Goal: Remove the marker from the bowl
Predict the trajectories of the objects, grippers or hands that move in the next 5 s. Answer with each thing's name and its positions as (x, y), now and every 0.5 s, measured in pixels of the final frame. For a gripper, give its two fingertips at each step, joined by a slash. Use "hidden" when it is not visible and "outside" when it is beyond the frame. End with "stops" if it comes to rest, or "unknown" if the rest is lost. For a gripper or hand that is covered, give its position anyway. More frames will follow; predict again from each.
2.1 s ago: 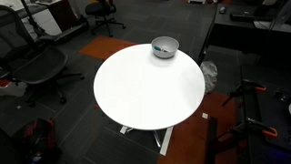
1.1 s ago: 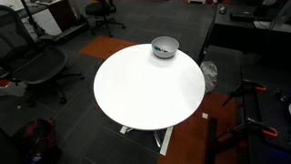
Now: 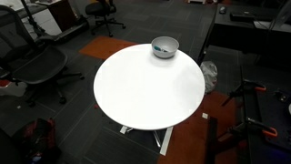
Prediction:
gripper: outside outside outside/(184, 6) (182, 12)/(175, 20) (178, 16)/(170, 24) (178, 17)/(170, 24) (174, 22)/(166, 30) (170, 30)/(161, 37) (169, 34)/(160, 41) (167, 39)/(158, 46) (166, 41)/(157, 47)

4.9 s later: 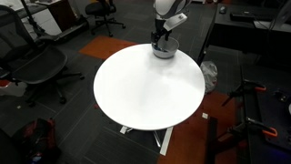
dark marker with teal cap: (163, 50) (163, 50) (163, 50) (163, 50) (163, 49) (167, 46) (173, 48) (178, 59) (180, 68) (178, 74) (179, 76)
gripper: (166, 41)/(157, 47) (166, 42)/(156, 49) (165, 45)/(158, 50) (162, 48)/(160, 50) (161, 47)/(159, 48) (164, 42)/(162, 44) (169, 43)/(167, 44) (174, 55)/(172, 57) (175, 64)/(173, 66) (173, 70)/(171, 71) (175, 68)/(168, 72)

